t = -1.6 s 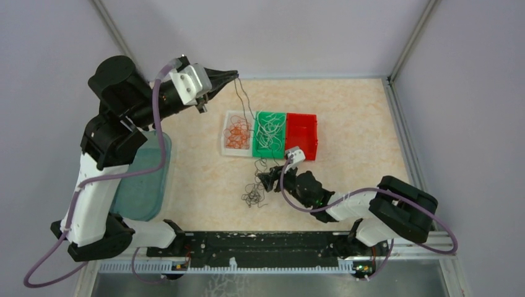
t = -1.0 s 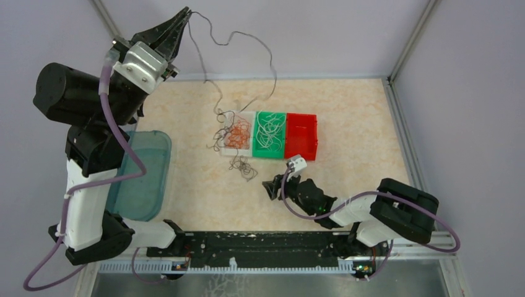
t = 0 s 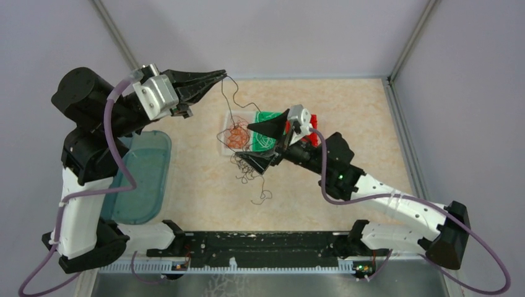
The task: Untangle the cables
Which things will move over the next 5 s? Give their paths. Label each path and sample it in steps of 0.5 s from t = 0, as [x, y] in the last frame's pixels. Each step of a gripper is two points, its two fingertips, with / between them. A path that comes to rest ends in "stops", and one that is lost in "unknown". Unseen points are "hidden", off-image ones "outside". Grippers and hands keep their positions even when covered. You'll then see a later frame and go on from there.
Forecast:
long black cable: [236, 114] [236, 118] [235, 120] [235, 115] [211, 94] [186, 75] [163, 74] [165, 80] [170, 80] [174, 79] [167, 76]
thin wavy black cable: [253, 176] [244, 167] [239, 166] [239, 179] [253, 194] [257, 199] [232, 194] [198, 198] [202, 198] [206, 197] [209, 199]
robot's left gripper: [226, 72]/[226, 72] [234, 87]/[234, 87] [232, 84]/[232, 84] [217, 70]/[217, 70] [174, 26]/[174, 26] outside outside outside outside outside outside
robot's right gripper: [236, 151]/[247, 125] [219, 157]/[223, 139] [216, 156]/[218, 150] [224, 162]/[226, 158] [234, 175]/[235, 174] [243, 182]/[246, 179] [251, 193]/[256, 189] [252, 198]/[261, 190] [208, 187]/[216, 168] [194, 193]/[199, 181] [203, 187]/[204, 186]

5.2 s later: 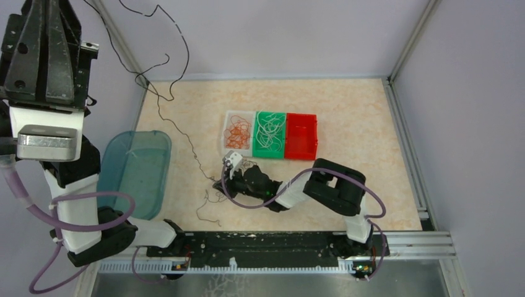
long black cable: [160, 75] [151, 80] [177, 78] [255, 59] [306, 70] [320, 65] [317, 72] [316, 88] [311, 109] [311, 123] [311, 128]
thin wavy black cable: [212, 200] [244, 206] [249, 199] [249, 196] stops
robot's left gripper: outside outside outside outside [302, 23]/[302, 23] [315, 9]/[315, 9] [317, 16]/[317, 16] [322, 31]/[322, 31] [311, 69]/[311, 69] [308, 88]/[308, 88] [317, 95]/[317, 95]
robot's right gripper: [213, 185]/[213, 185] [258, 198]/[259, 198] [264, 189]/[268, 186] [275, 171]/[286, 167] [307, 147]/[321, 148] [316, 146]/[329, 148] [318, 146]/[331, 148] [326, 147]/[337, 150] [327, 152]/[339, 156] stops

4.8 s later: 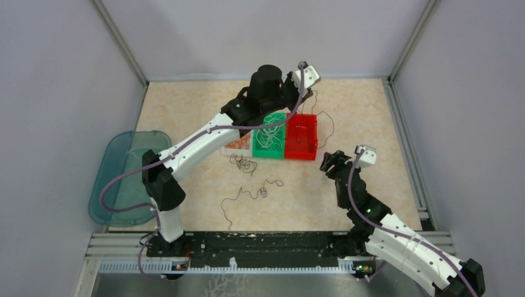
long black cable: [313, 128] [308, 129] [304, 130] [302, 135] [301, 140] stops
robot's left gripper: [313, 94]/[313, 94] [321, 103]/[321, 103] [300, 93]/[300, 93] [304, 108]/[304, 108] [305, 125]/[305, 125] [309, 111]/[313, 123] [296, 101]/[303, 121] [255, 77]/[268, 95] [221, 80]/[235, 96] [215, 83]/[230, 98] [211, 82]/[226, 97]
robot's right gripper: [327, 153]/[340, 157] [332, 152]/[344, 157] [333, 153]/[344, 158] [334, 150]/[344, 155] [336, 149]/[346, 154] [325, 148]/[337, 152] [301, 138]/[317, 138] [298, 135]/[310, 134] [304, 131]/[319, 130] [305, 149]/[316, 151] [307, 142]/[307, 142]

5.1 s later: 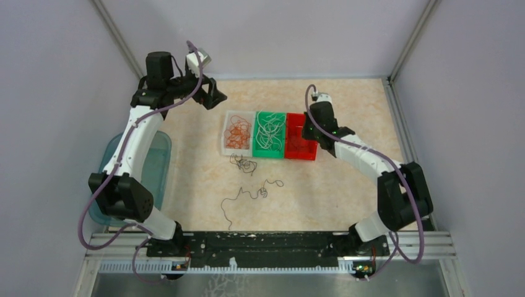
robot's left gripper: [211, 81]/[226, 96] [209, 82]/[224, 96] [208, 82]/[223, 97] [206, 82]/[222, 96] [204, 82]/[220, 96] [201, 82]/[216, 95] stops
robot's right gripper: [303, 131]/[303, 131] [301, 134]/[301, 134] [299, 128]/[304, 128] [296, 116]/[306, 114] [269, 117]/[277, 115] [267, 129]/[274, 127] [269, 127]/[269, 126] [275, 113]/[276, 113] [296, 119]/[297, 119] [294, 130]/[295, 130] [288, 120]/[295, 119]

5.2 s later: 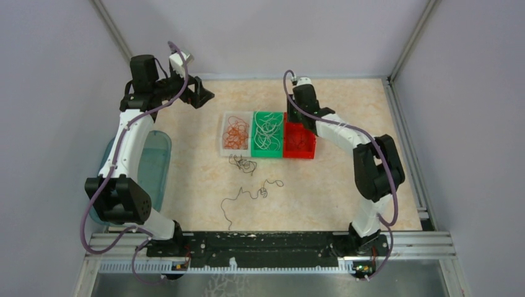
thin wavy black cable: [251, 194] [251, 194] [251, 194] [251, 196] [268, 184] [302, 148] [306, 139] [303, 139] [299, 140] stops
robot's left gripper: [197, 81]/[213, 94] [197, 83]/[213, 96] [199, 99]/[213, 113] stops
robot's right gripper: [288, 115]/[294, 115] [280, 111]/[287, 110] [260, 186]/[268, 178] [260, 190]/[263, 187] [269, 151]/[269, 151] [308, 106]/[308, 106] [320, 92]/[321, 92] [314, 96]/[314, 96] [301, 120]/[301, 120] [292, 131]/[293, 131] [298, 132]/[298, 132]

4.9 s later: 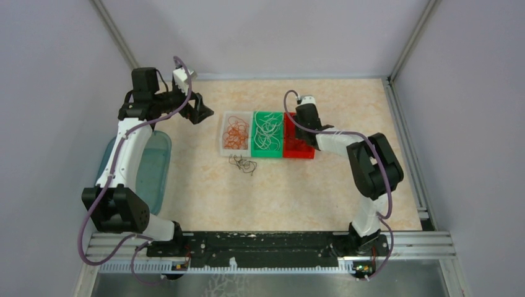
small coiled black cable: [243, 165] [243, 165] [243, 165] [243, 165] [243, 165] [246, 163] [263, 156] [282, 147] [300, 139] stops
robot's left gripper: [198, 97]/[213, 111] [197, 97]/[212, 111] [196, 96]/[212, 111] [192, 96]/[208, 110] [188, 97]/[205, 109] [189, 99]/[205, 111] [190, 102]/[206, 114] [191, 107]/[206, 117] [190, 108]/[206, 118] [191, 109]/[206, 119] [195, 133]/[211, 139]
robot's right gripper: [299, 131]/[299, 131] [292, 133]/[296, 132] [294, 112]/[304, 111] [242, 154]/[257, 143] [237, 169]/[244, 163] [248, 165]/[248, 165] [291, 126]/[291, 126] [301, 137]/[301, 137] [294, 137]/[297, 137] [293, 120]/[309, 121] [338, 130]/[360, 139]

